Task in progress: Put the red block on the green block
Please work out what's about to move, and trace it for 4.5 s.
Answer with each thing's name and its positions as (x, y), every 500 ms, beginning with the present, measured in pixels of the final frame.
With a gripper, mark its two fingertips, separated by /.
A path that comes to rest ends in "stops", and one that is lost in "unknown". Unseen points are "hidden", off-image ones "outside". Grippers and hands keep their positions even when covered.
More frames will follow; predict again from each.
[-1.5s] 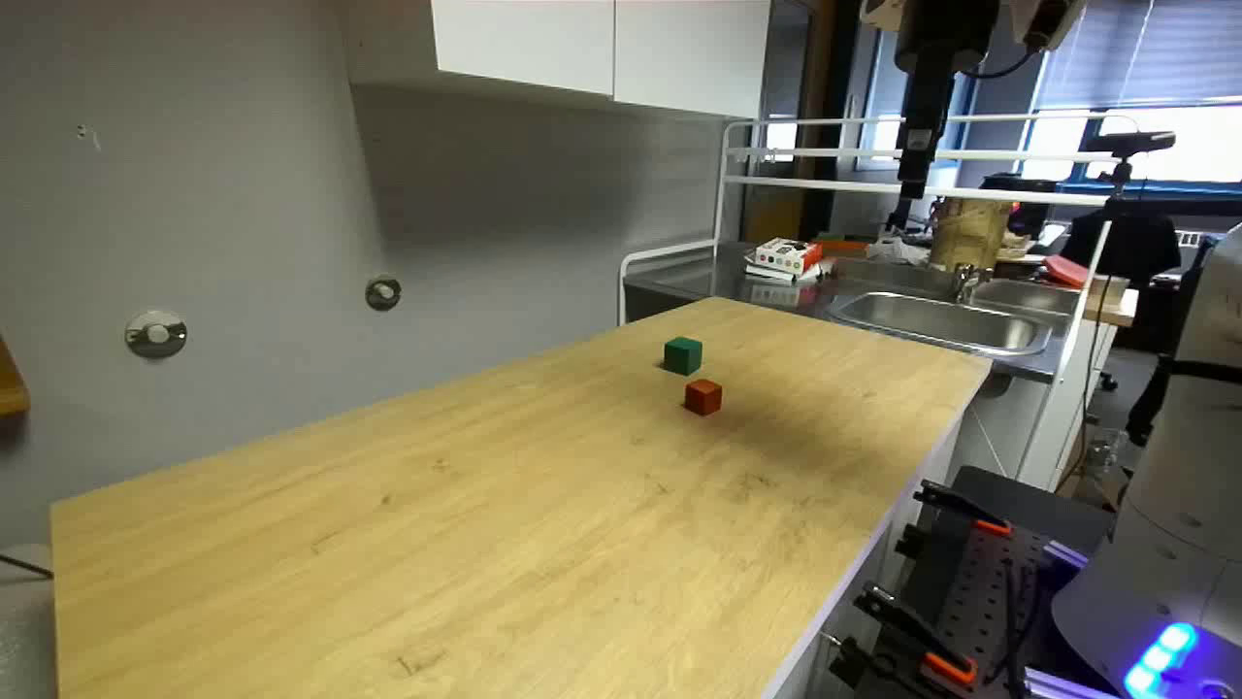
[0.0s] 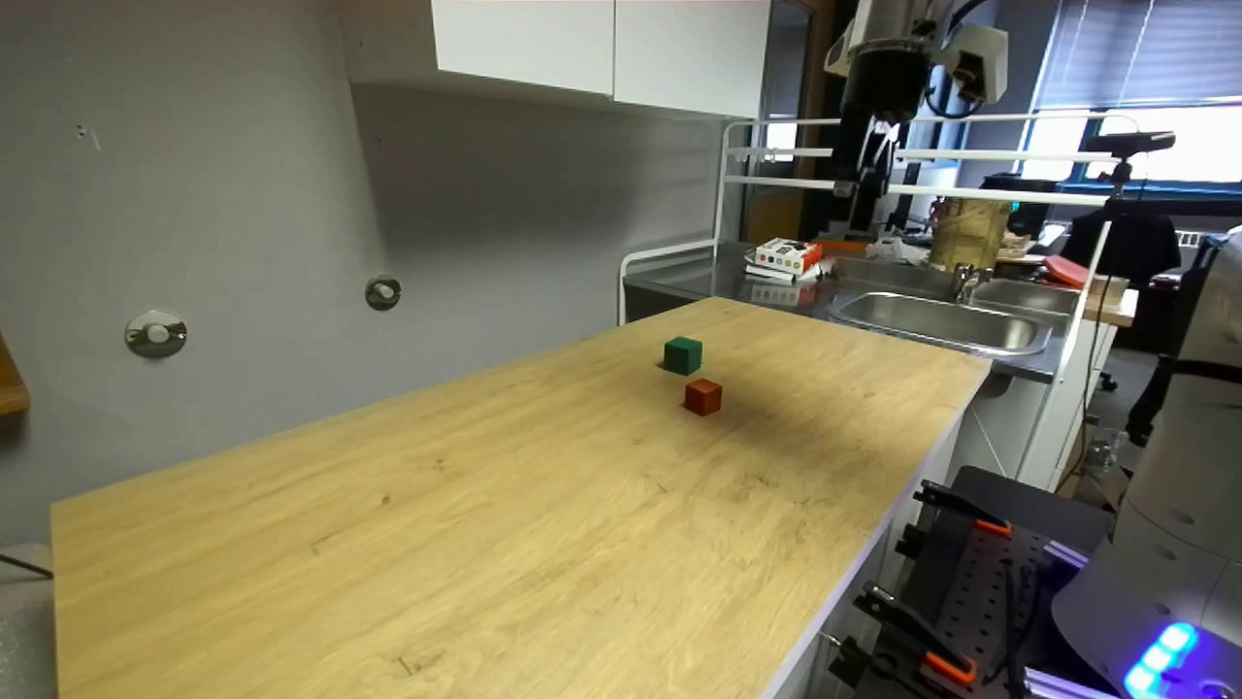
red block: (702, 396) (702, 396) (702, 396) (702, 396) (704, 395) (705, 383) (689, 337) (691, 309) (696, 310) (695, 322)
gripper: (861, 228)/(841, 220) (798, 281)/(767, 281) (749, 312)/(713, 317) (725, 343)/(687, 350) (725, 388)/(689, 397) (719, 395)/(701, 399) (699, 353)/(682, 356) (699, 305)/(681, 307) (710, 318)/(693, 321) (703, 331)/(686, 334)

